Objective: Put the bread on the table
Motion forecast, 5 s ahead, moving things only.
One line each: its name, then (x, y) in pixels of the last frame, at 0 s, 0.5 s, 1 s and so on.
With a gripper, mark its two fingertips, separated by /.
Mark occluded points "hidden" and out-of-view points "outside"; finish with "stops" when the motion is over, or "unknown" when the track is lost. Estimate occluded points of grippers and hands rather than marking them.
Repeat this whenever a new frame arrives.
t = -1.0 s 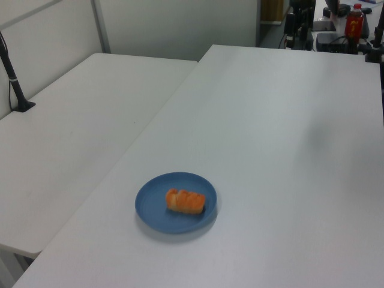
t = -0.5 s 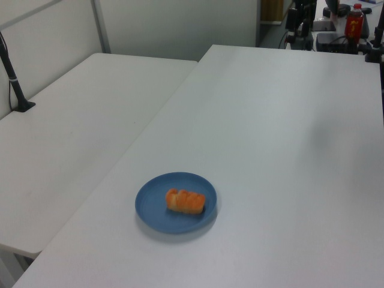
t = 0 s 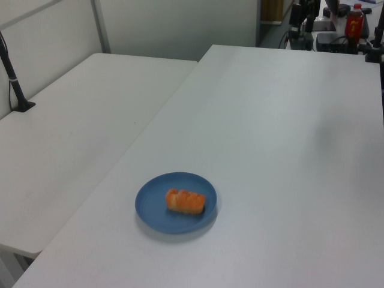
golden bread roll: (185, 202) (185, 202) (185, 202) (185, 202) (185, 202) (185, 202) (185, 202) (182, 195) (189, 165) (230, 147) (283, 171)
gripper: (309, 31)/(296, 38) (299, 34)/(287, 41) (247, 56)/(229, 61) (202, 103)/(180, 106) (189, 152)/(168, 160) (194, 175)/(174, 186) (199, 197)/(182, 211) (191, 201)/(185, 207) (185, 167)/(183, 169) (240, 139)/(238, 141) (291, 173)/(290, 176)

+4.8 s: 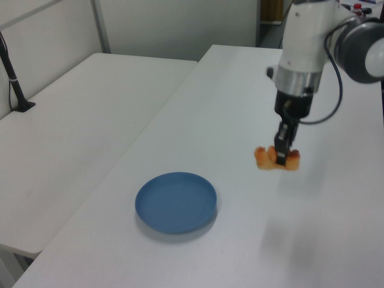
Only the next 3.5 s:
golden bread roll: (277, 159) (295, 197) (297, 212) stops
gripper: (281, 160)/(280, 163) (301, 196)/(299, 199) (303, 214)/(302, 218) (305, 209)/(300, 225) (306, 206)/(301, 229) (287, 183)/(279, 204) (285, 121)/(275, 137) (293, 54)/(282, 65)

